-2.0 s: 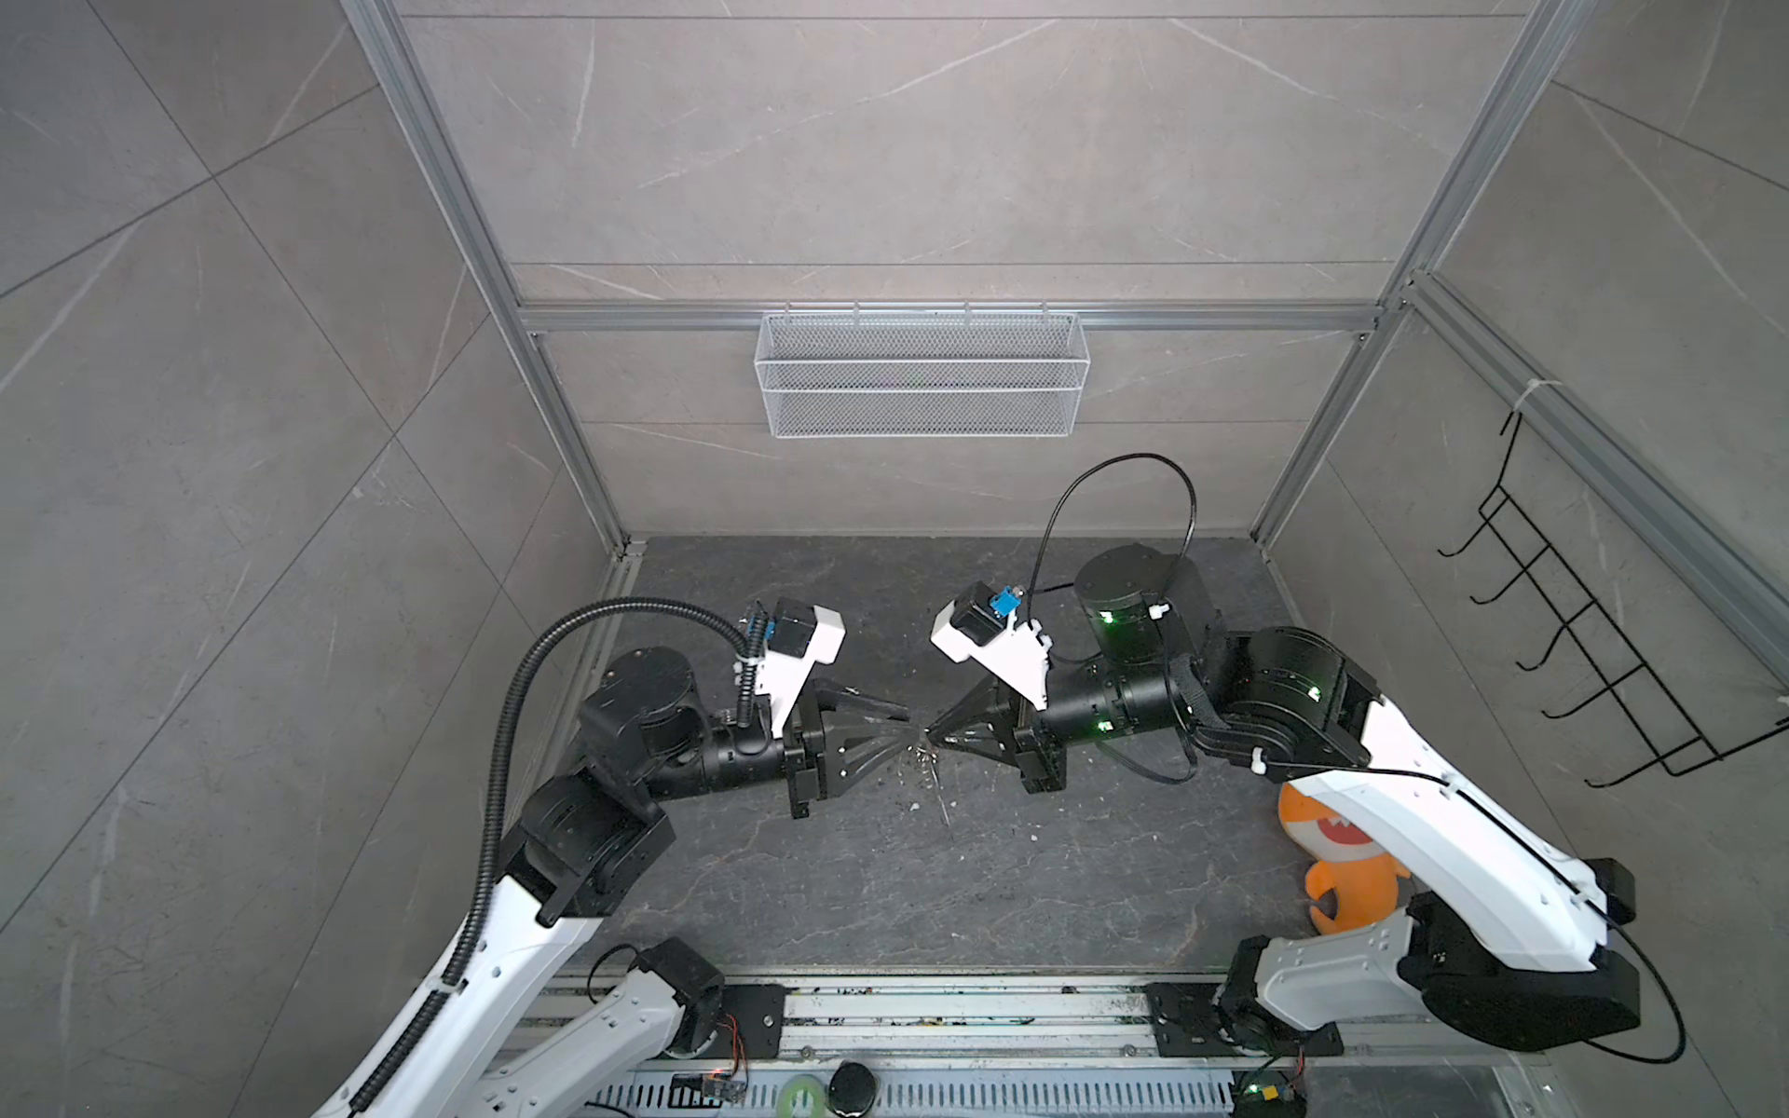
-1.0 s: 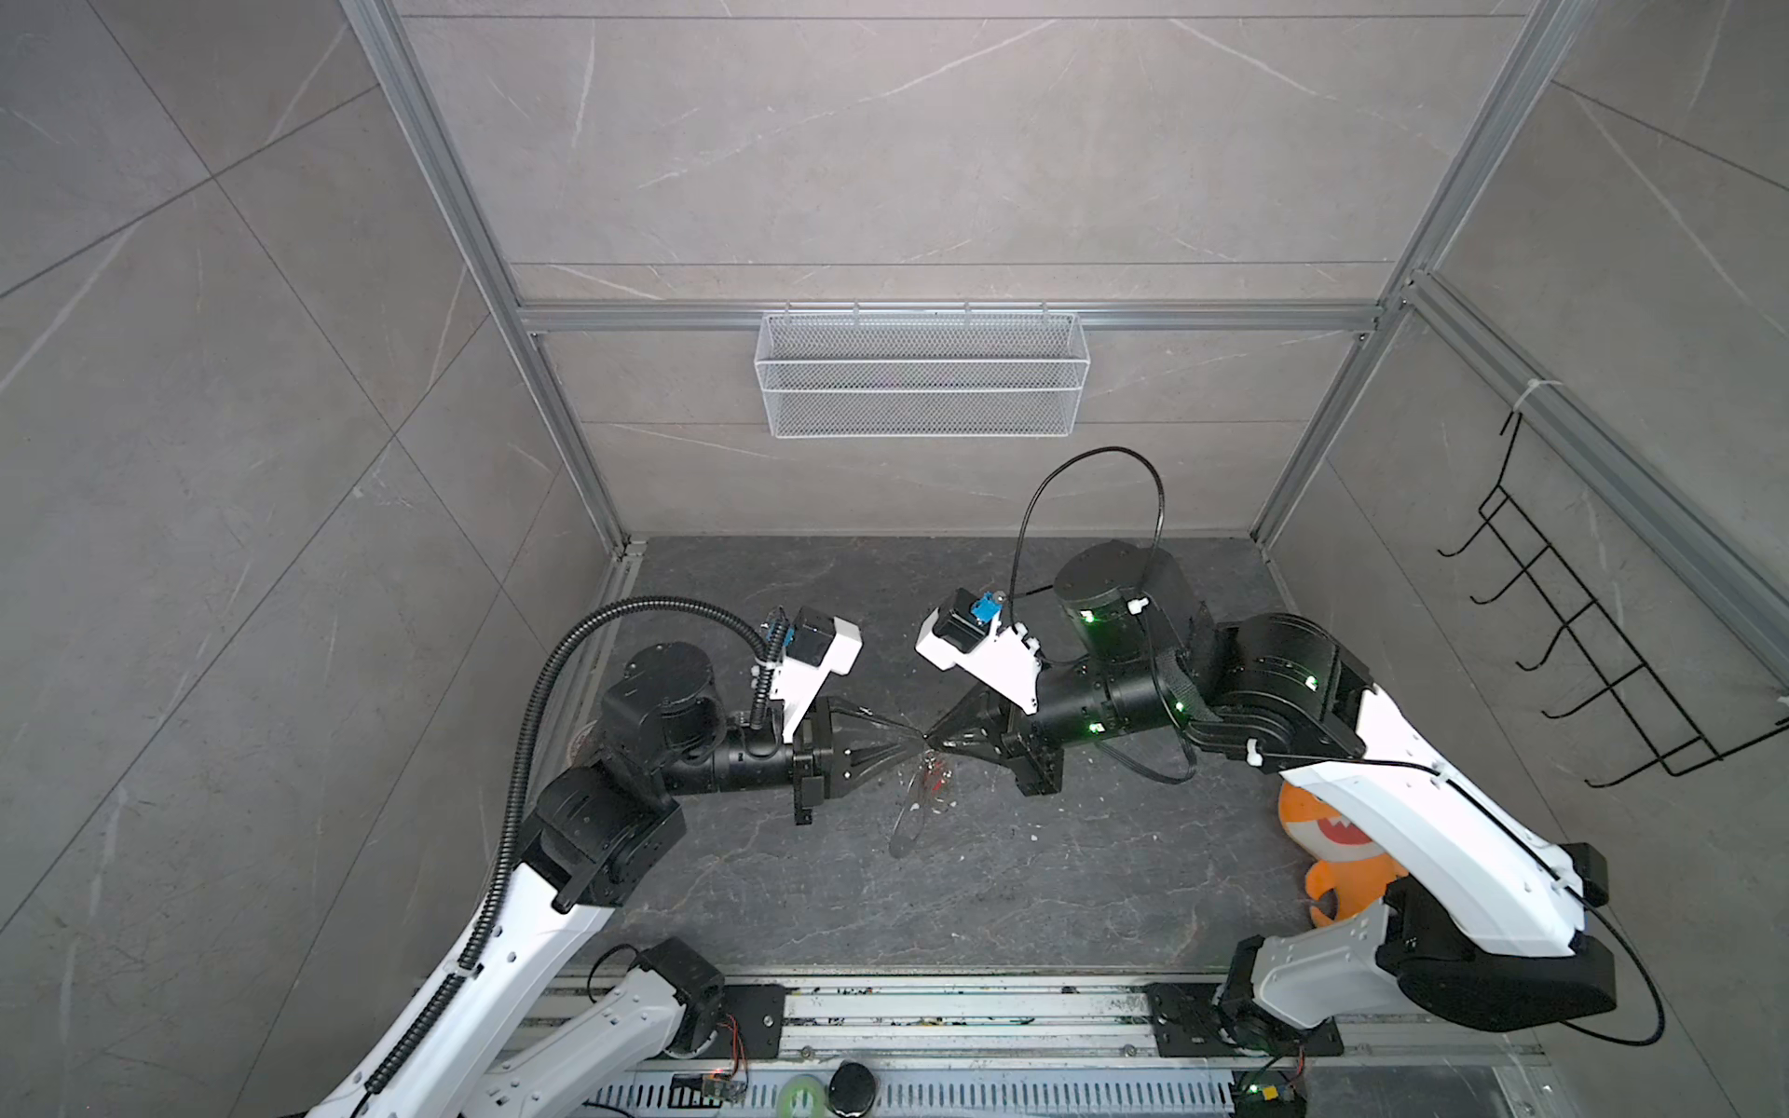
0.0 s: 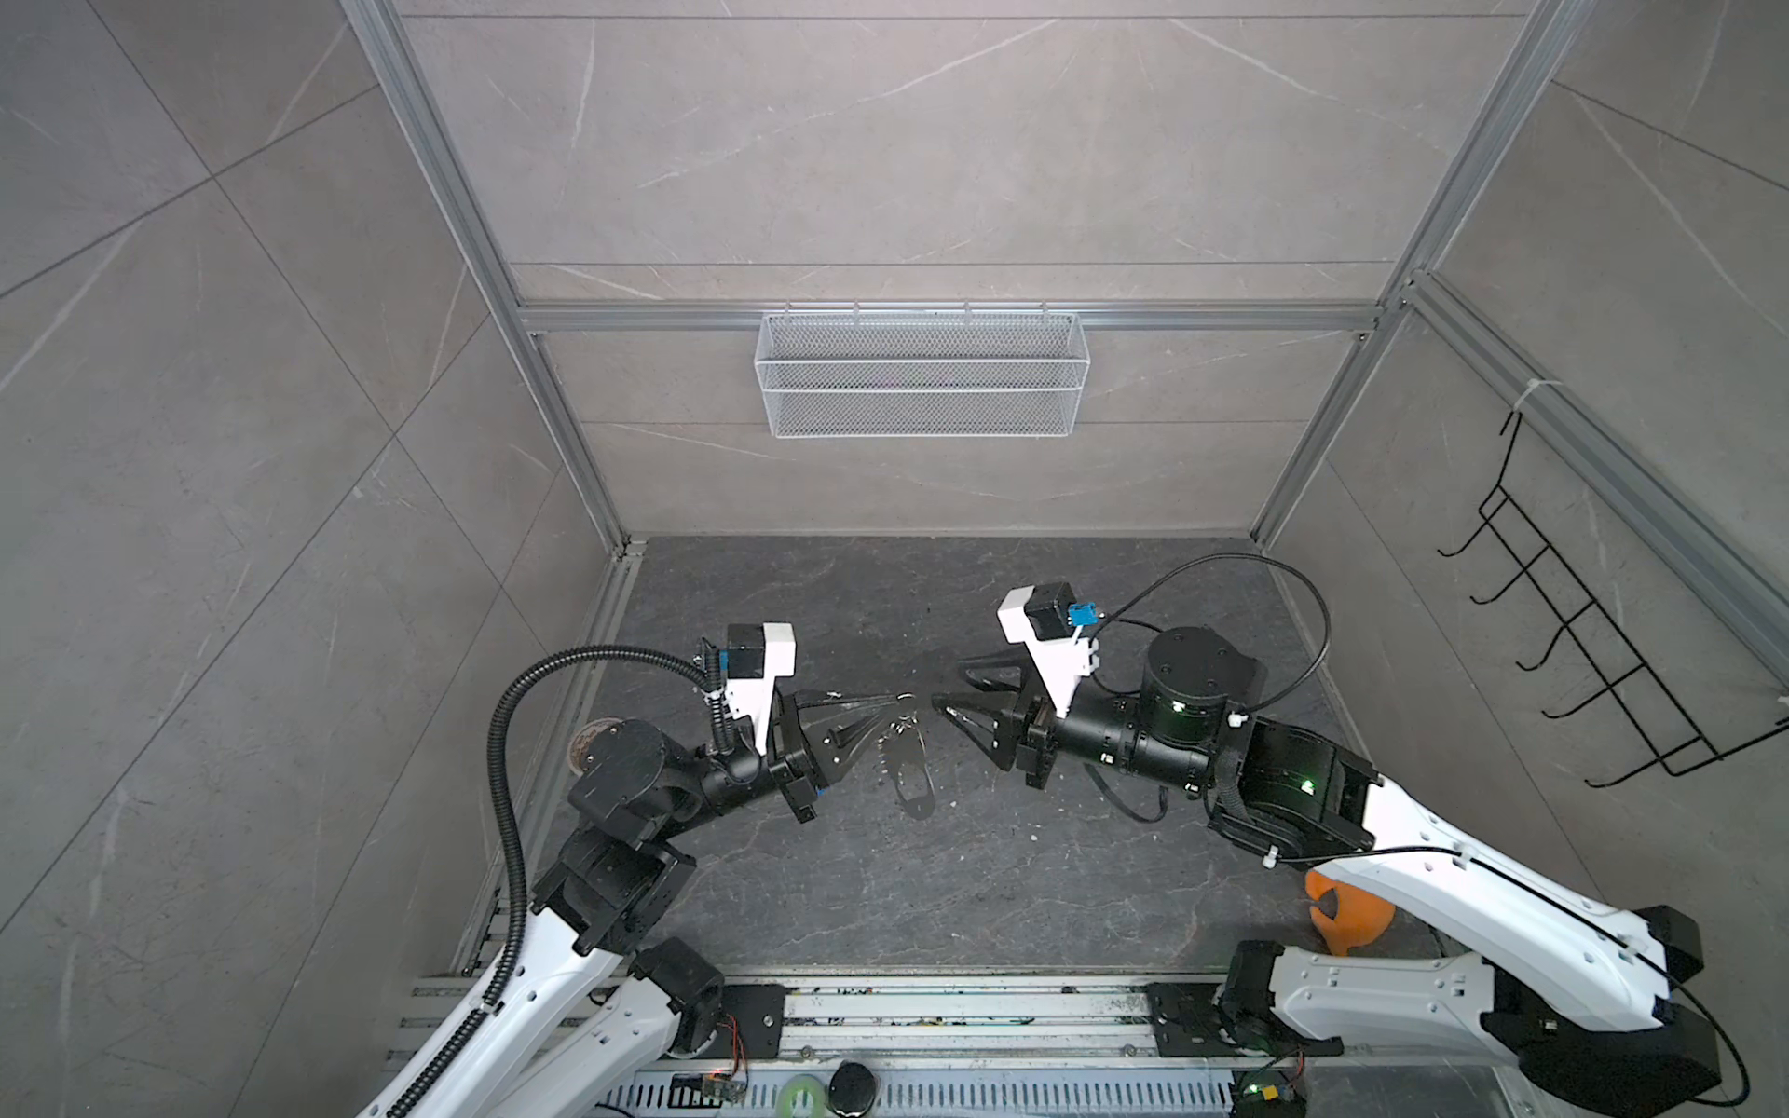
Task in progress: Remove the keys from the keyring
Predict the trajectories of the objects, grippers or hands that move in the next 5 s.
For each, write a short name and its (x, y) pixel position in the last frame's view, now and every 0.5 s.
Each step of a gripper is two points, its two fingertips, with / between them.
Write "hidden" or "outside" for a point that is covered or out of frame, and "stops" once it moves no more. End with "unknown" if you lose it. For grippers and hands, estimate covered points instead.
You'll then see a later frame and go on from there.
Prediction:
metal keyring plate with small rings: (906, 763) (911, 766) (909, 760) (900, 760) (911, 774) (959, 805) (953, 811) (950, 813) (946, 800) (934, 768) (922, 735)
red-headed key: (897, 735) hidden (915, 737) (922, 746) (920, 755) (948, 788) (946, 790) (943, 791) (942, 791) hidden hidden
robot's left gripper: (899, 703)/(899, 704) (897, 706)/(897, 706) (898, 712)/(898, 712) (895, 698)/(901, 721) (900, 714)/(909, 737) (934, 755)/(937, 768) (937, 761)/(939, 773) (936, 758)/(938, 769) (937, 766)/(937, 766) (910, 734)/(910, 734) (901, 694)/(901, 694)
robot's right gripper: (933, 699)/(951, 669) (921, 719)/(928, 694) (911, 718)/(912, 708) (914, 714)/(914, 714) (923, 736)/(923, 736) (950, 762)/(950, 762) (948, 767)/(948, 767) (946, 773)/(946, 773) (944, 769)/(944, 769) (952, 755)/(964, 715) (932, 760)/(949, 716)

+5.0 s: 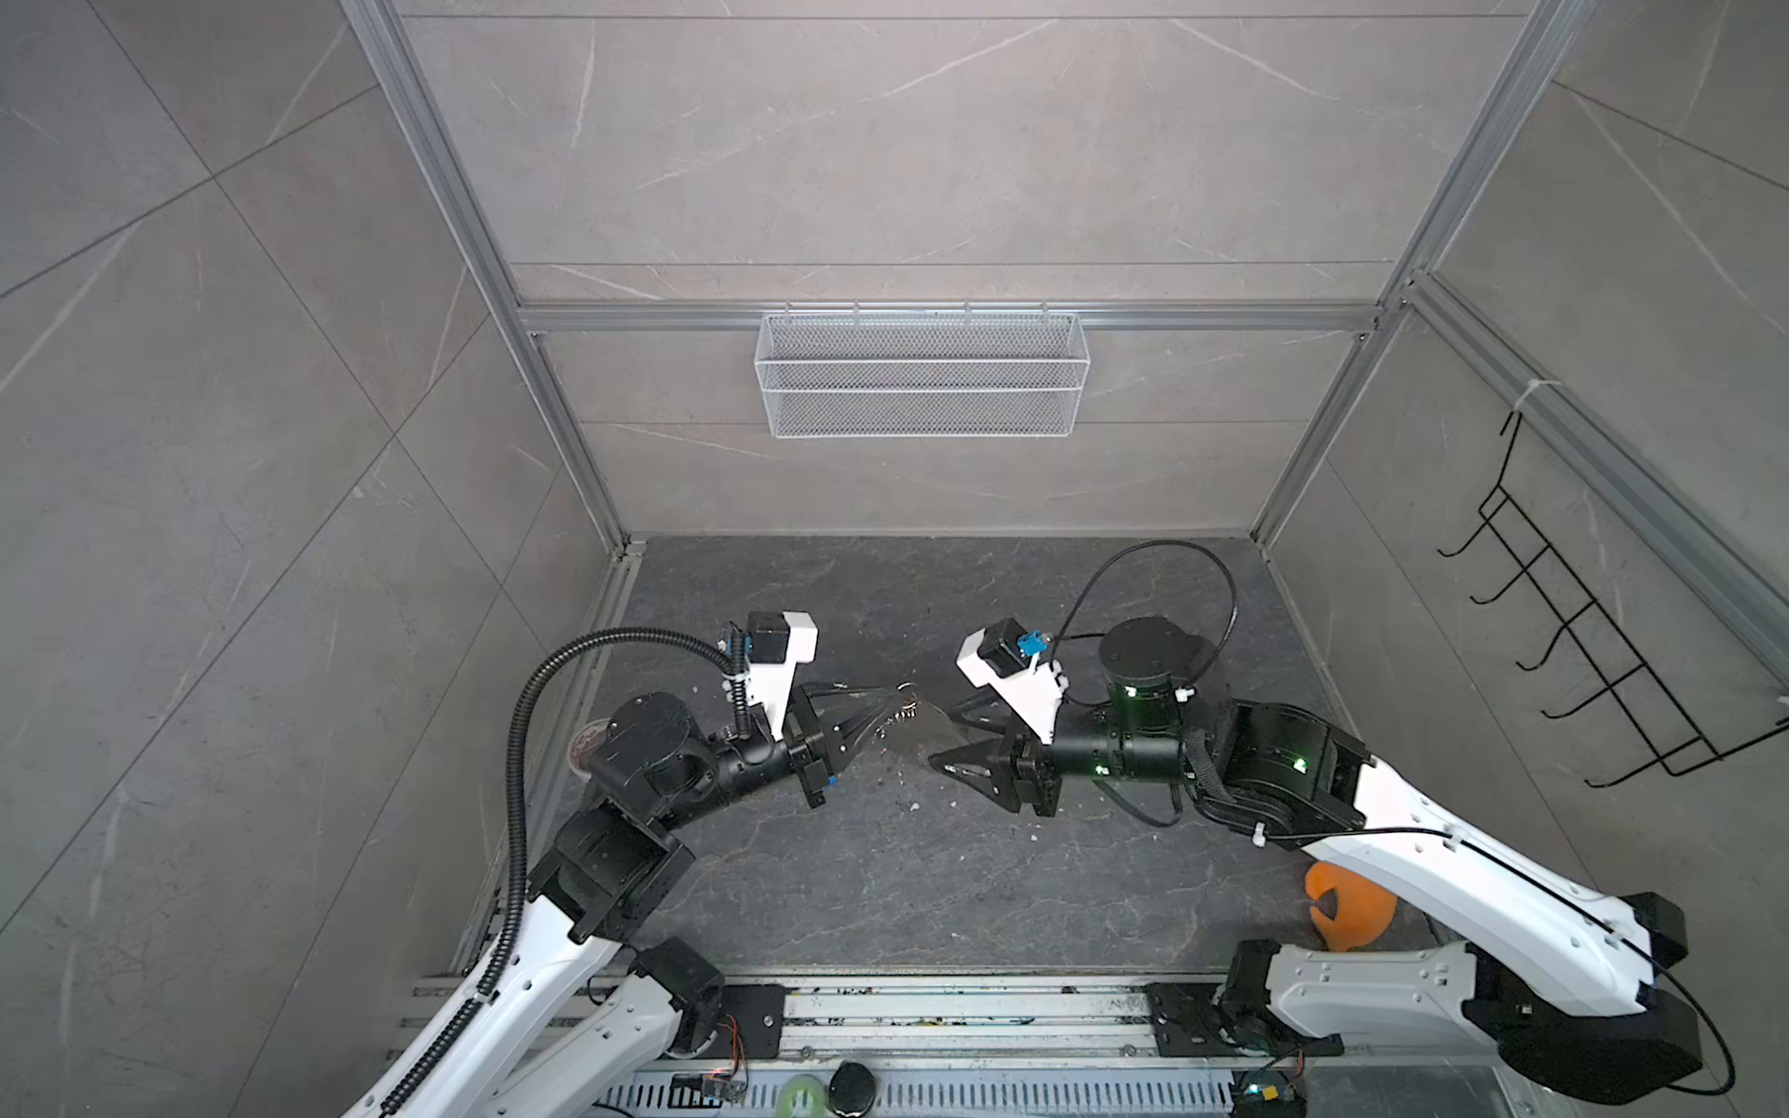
metal keyring plate with small rings: (922, 735) (897, 727) (906, 729) (898, 722) (890, 714) (882, 758) (903, 740) (913, 803) (907, 817) (901, 795) (893, 796)
red-headed key: hidden hidden hidden hidden hidden hidden (909, 742) (912, 780) (913, 801) stops
robot's left gripper: (901, 694)/(901, 694) (898, 689)/(898, 689) (893, 678)/(893, 678) (893, 672)/(893, 672) (891, 668)/(891, 668) (895, 694)/(895, 694) (888, 724)/(889, 724) (900, 757)/(900, 757) stops
robot's right gripper: (932, 760)/(949, 716) (925, 737)/(935, 716) (924, 722)/(924, 722) (924, 714)/(924, 714) (916, 714)/(916, 714) (890, 789)/(904, 747) (948, 808)/(960, 758) (938, 771)/(950, 739) (913, 794)/(926, 748) (912, 787)/(926, 739) (902, 784)/(906, 763)

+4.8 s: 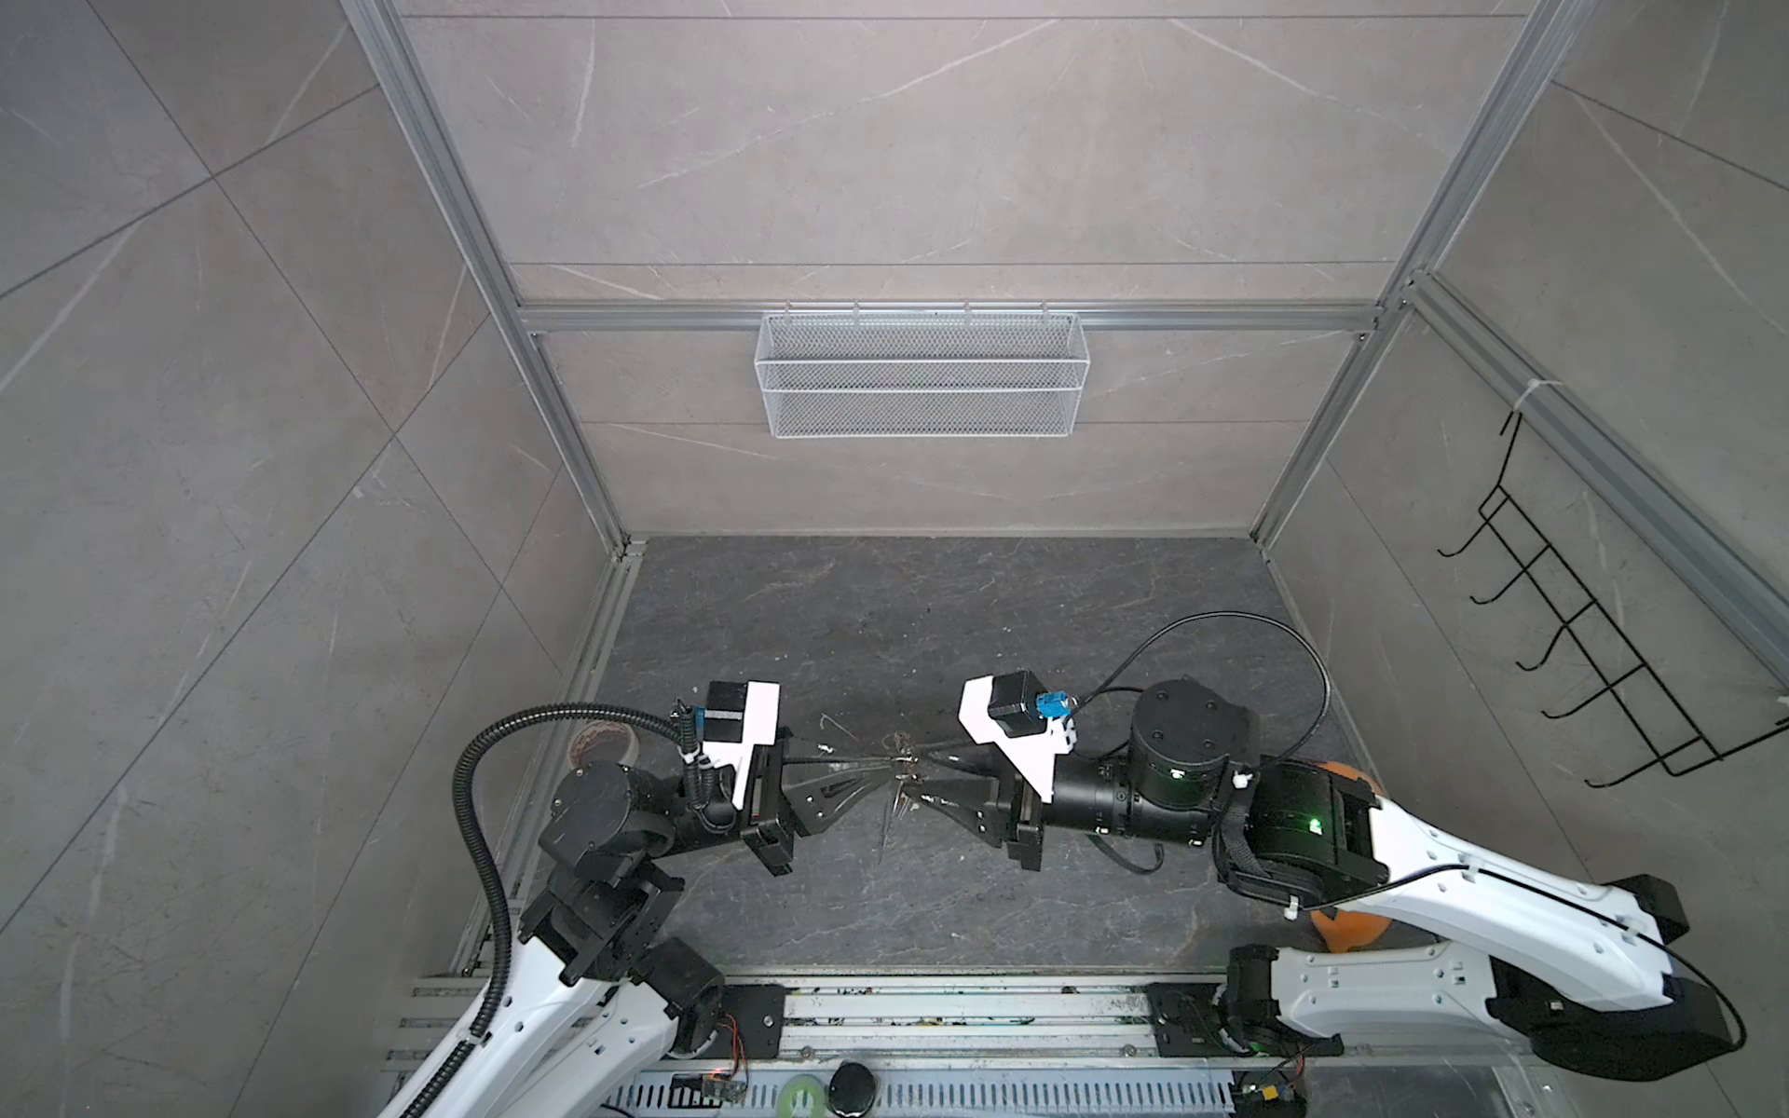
metal keyring plate with small rings: (894, 794) (892, 799) (928, 788) (932, 811) (931, 822) (921, 823) (925, 799) (908, 813) stops
red-headed key: (903, 794) (906, 802) (934, 780) (939, 801) (938, 813) hidden (920, 777) (914, 797) hidden hidden hidden
robot's right gripper: (904, 787)/(913, 753) (904, 777)/(904, 777) (930, 750)/(930, 750) (932, 791)/(932, 791) (933, 788)/(933, 788) (941, 793)/(948, 748) (931, 775)/(937, 733) (920, 782)/(923, 756) (916, 775)/(917, 767) stops

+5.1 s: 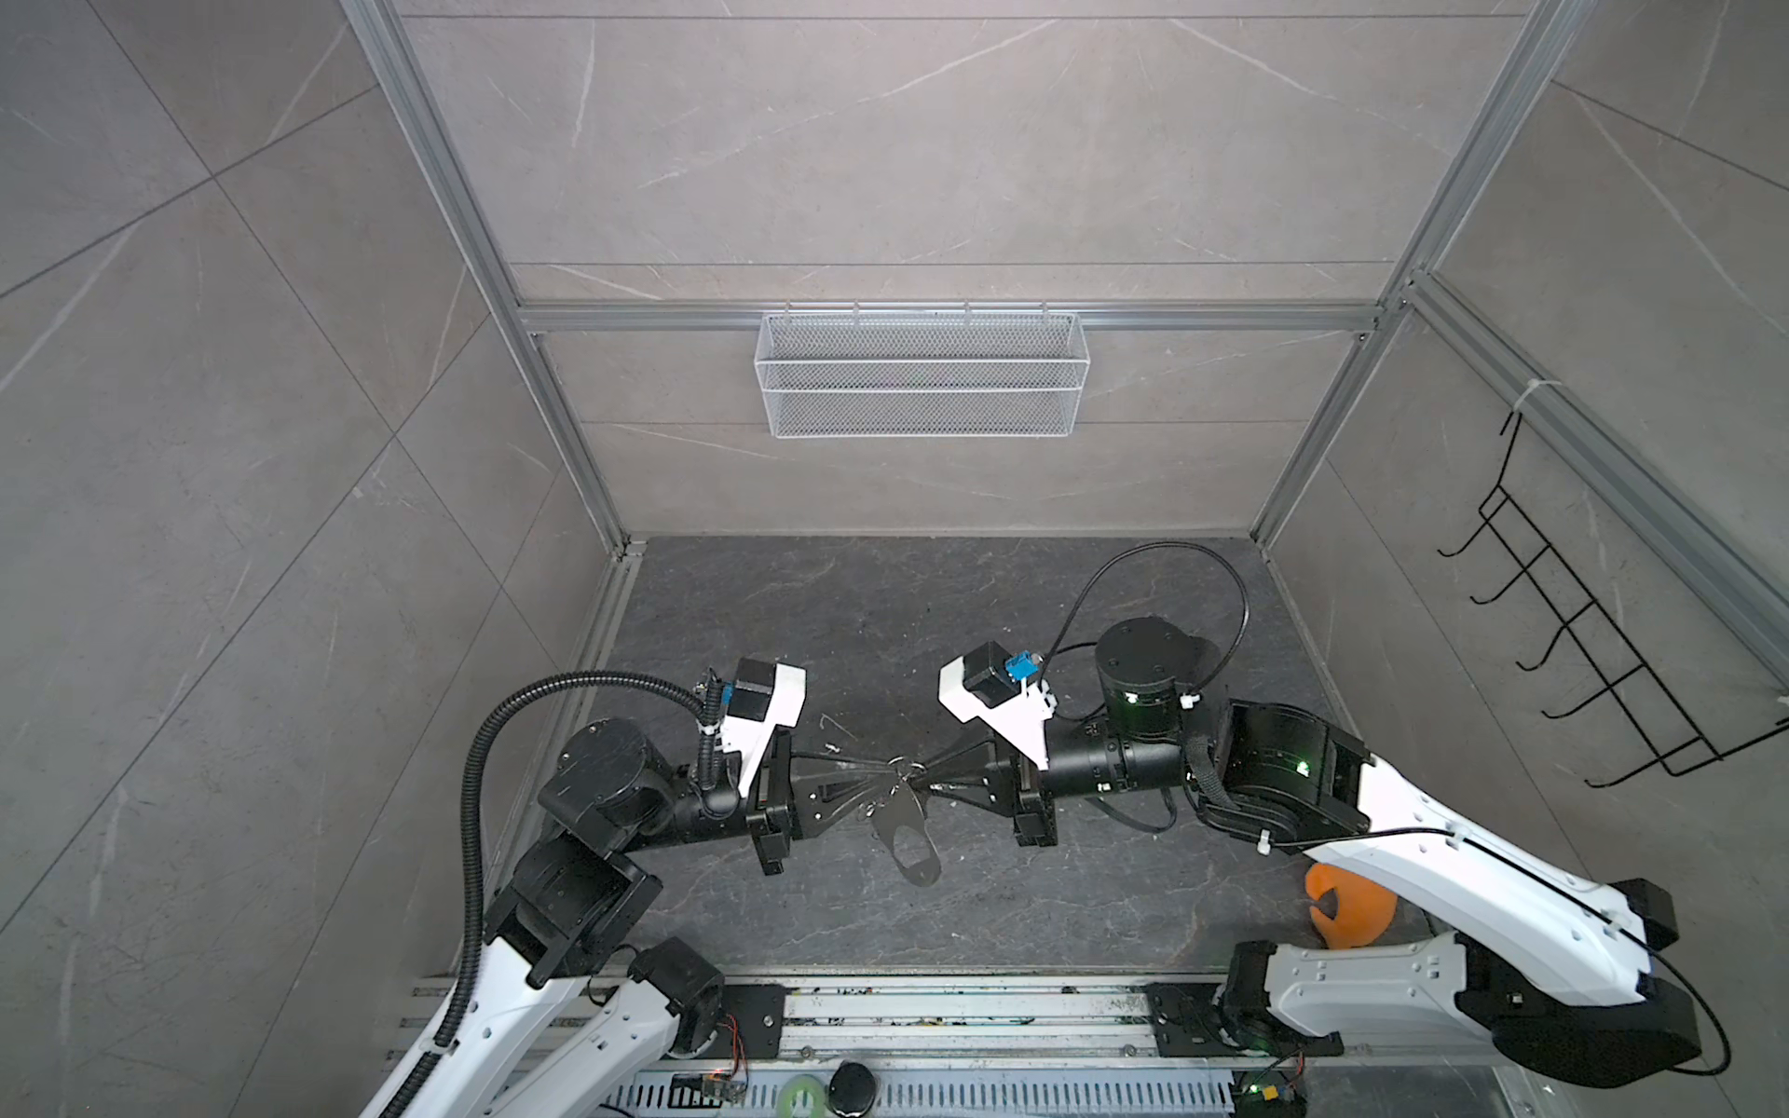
metal keyring plate with small rings: (903, 827) (867, 822) (900, 830) (891, 836) (888, 838) (888, 839) (893, 840) (906, 844) stops
red-headed key: hidden (900, 811) (922, 788) (909, 804) (912, 815) (916, 820) (921, 816) (932, 820) stops
robot's left gripper: (897, 779)/(897, 779) (896, 776)/(896, 776) (892, 787)/(892, 787) (886, 795)/(886, 795) (890, 794)/(890, 794) (890, 794)/(890, 794) (893, 788)/(893, 790) (907, 761)/(909, 781) (920, 793)/(920, 811) (923, 781)/(925, 799) (928, 791)/(928, 799)
robot's right gripper: (914, 778)/(914, 778) (904, 790)/(904, 790) (918, 816)/(921, 775) (933, 783)/(935, 735) (916, 803)/(912, 753) (891, 803)/(889, 778) (894, 792)/(894, 792) (921, 802)/(921, 802) stops

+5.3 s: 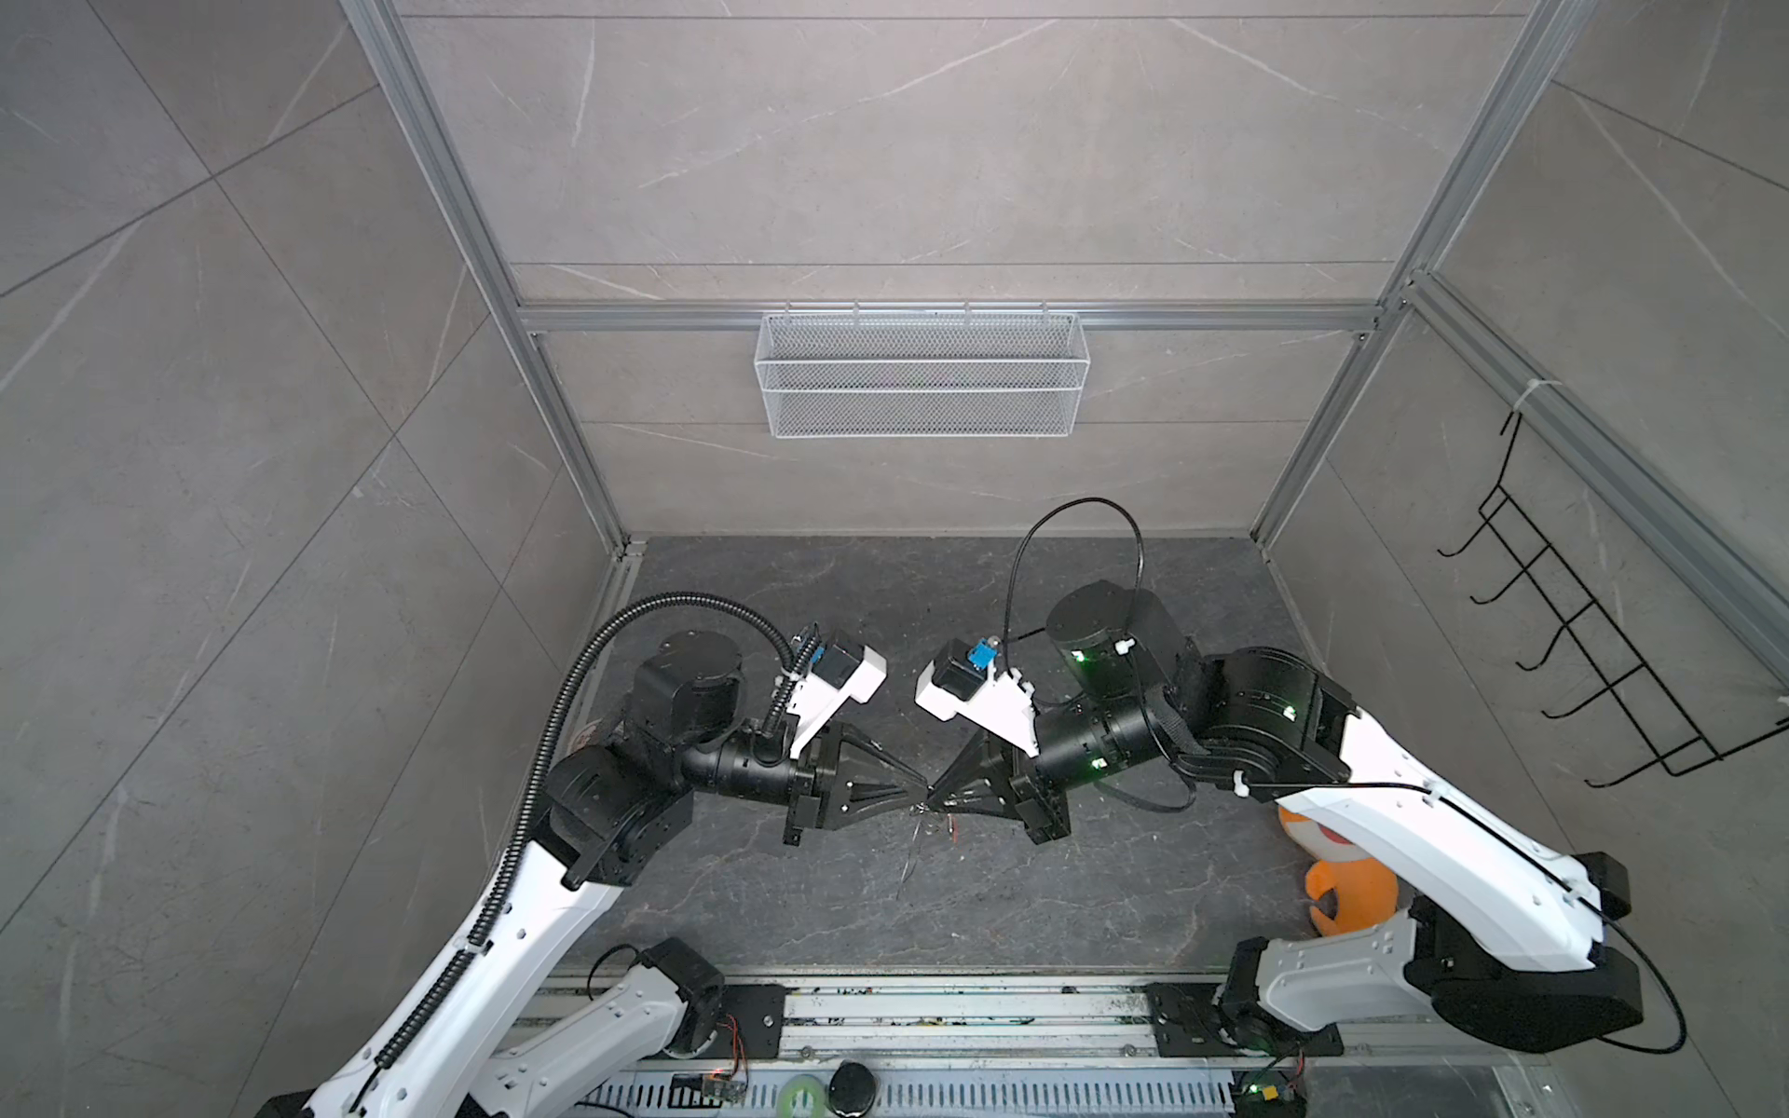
metal keyring plate with small rings: (914, 841) (919, 829) (919, 815) (915, 805) (913, 803) (904, 798) (906, 813) (917, 808) (916, 803) (922, 804) (935, 812)
red-headed key: (934, 819) (935, 805) (935, 791) (935, 787) (935, 789) (932, 776) (929, 778) (930, 787) (935, 788) (943, 790) (958, 801)
robot's left gripper: (928, 791)/(928, 796) (921, 794)/(921, 794) (919, 766)/(919, 766) (915, 758)/(915, 758) (915, 754)/(915, 754) (918, 748)/(918, 748) (912, 755)/(912, 755) (911, 755)/(911, 755) (911, 754)/(911, 754) (911, 753)/(911, 753) (919, 749)/(920, 770)
robot's right gripper: (930, 801)/(930, 801) (927, 801)/(932, 766) (939, 788)/(946, 742) (933, 785)/(936, 753) (926, 778)/(926, 778) (907, 782)/(907, 782) (950, 808)/(951, 765) (918, 762)/(920, 744) (917, 766)/(918, 751) (917, 762)/(917, 762) (937, 772)/(937, 772)

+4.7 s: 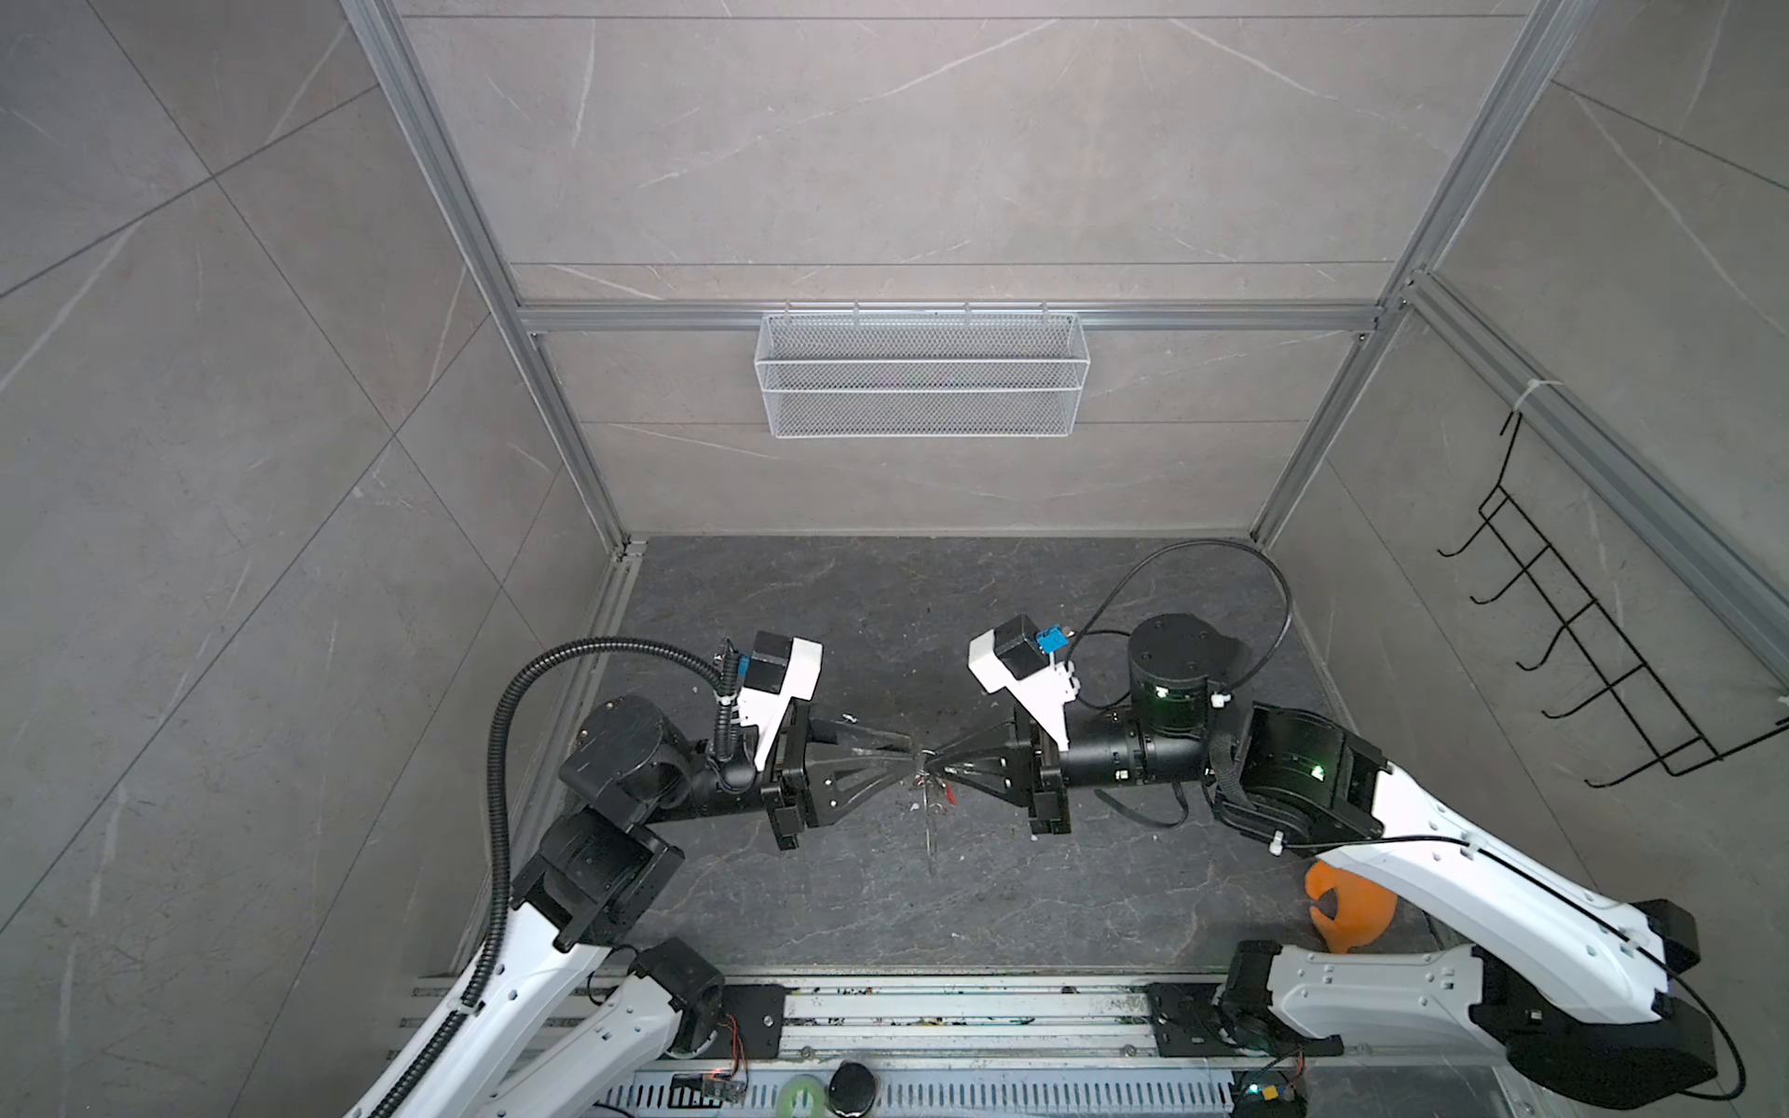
metal keyring plate with small rings: (928, 805) (939, 816) (936, 818) (932, 815) (926, 807) (914, 777) (916, 775) (890, 782) (928, 849) (986, 856) (1009, 847)
red-headed key: (948, 791) (964, 808) (963, 811) (955, 801) (937, 769) (943, 744) (936, 764) (919, 779) (957, 836) (1016, 821) (1040, 802)
robot's left gripper: (913, 745)/(914, 764) (926, 763)/(927, 782) (929, 781)/(929, 794) (933, 784)/(933, 784) (920, 766)/(920, 766) (914, 734)/(914, 734) (906, 734)/(906, 734) (908, 728)/(908, 728) (905, 732)/(905, 732) (882, 709)/(891, 743) (839, 677)/(878, 747)
robot's right gripper: (928, 765)/(928, 765) (942, 780)/(942, 780) (941, 788)/(941, 788) (941, 785)/(941, 785) (941, 775)/(945, 741) (925, 766)/(930, 730) (937, 755)/(940, 737) (919, 762)/(919, 762) (922, 777)/(923, 770) (932, 780)/(941, 749) (979, 786)/(1006, 773)

